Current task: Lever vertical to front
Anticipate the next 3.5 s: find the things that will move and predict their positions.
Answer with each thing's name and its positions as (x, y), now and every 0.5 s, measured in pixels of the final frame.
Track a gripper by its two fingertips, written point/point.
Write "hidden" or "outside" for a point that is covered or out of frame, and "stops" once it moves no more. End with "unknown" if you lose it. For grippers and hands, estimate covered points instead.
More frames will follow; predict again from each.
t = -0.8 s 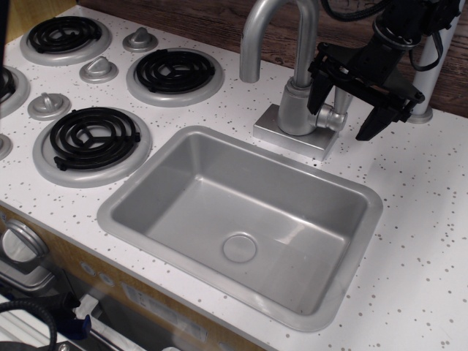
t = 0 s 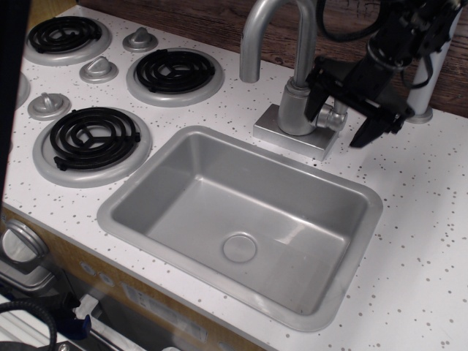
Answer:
silver faucet lever: (342, 99) (342, 99) (342, 99) (338, 104) (331, 116) (329, 126) (329, 131) (328, 135)
black robot gripper: (309, 120)/(354, 146) (320, 92)/(362, 117) (325, 88)/(357, 106) (318, 108)/(344, 121) (308, 139)/(331, 149) (305, 154)/(334, 166) (304, 162)/(344, 179) (303, 169)/(352, 190)

